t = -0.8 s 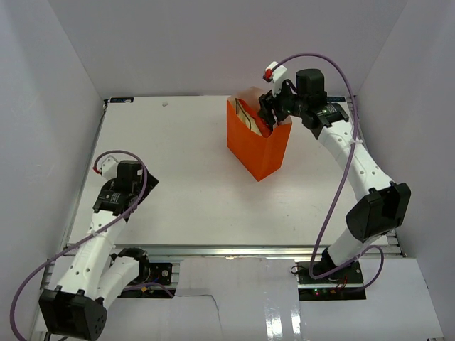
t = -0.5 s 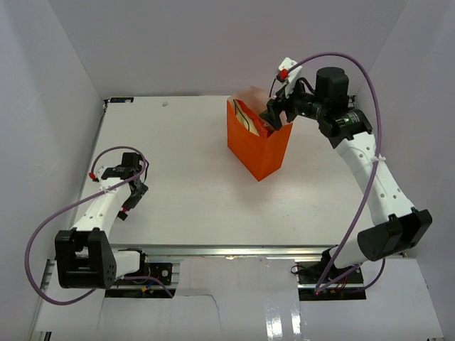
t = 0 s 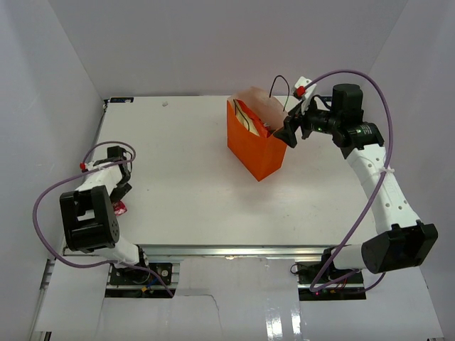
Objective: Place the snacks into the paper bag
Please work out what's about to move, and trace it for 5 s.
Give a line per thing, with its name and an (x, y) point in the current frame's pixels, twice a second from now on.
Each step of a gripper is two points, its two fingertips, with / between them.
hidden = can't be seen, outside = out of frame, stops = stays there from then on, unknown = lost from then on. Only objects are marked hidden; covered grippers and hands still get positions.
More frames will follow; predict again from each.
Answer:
pink snack packet: (118, 207) (119, 203) (128, 203) (152, 198) (177, 189) (200, 190) (205, 191) (207, 189) (211, 157) (262, 87) (268, 129)
robot's left gripper: (102, 213)/(117, 199) (101, 203)/(113, 192) (122, 197)/(124, 194) (150, 189)/(152, 187) (186, 176)/(187, 174) (206, 180)/(207, 178) (214, 182)/(215, 180) (212, 183)/(218, 174) (175, 144)/(189, 138) (158, 162)/(176, 156) (157, 162)/(175, 156)
robot's right gripper: (273, 133)/(288, 114) (274, 134)/(288, 114) (277, 133)/(291, 114) (276, 136)/(287, 115) (247, 186)/(235, 158) (222, 209)/(201, 198) (212, 203)/(201, 198) (206, 195)/(206, 195) (209, 160)/(209, 160) (262, 73)/(262, 73) (257, 99)/(278, 88)

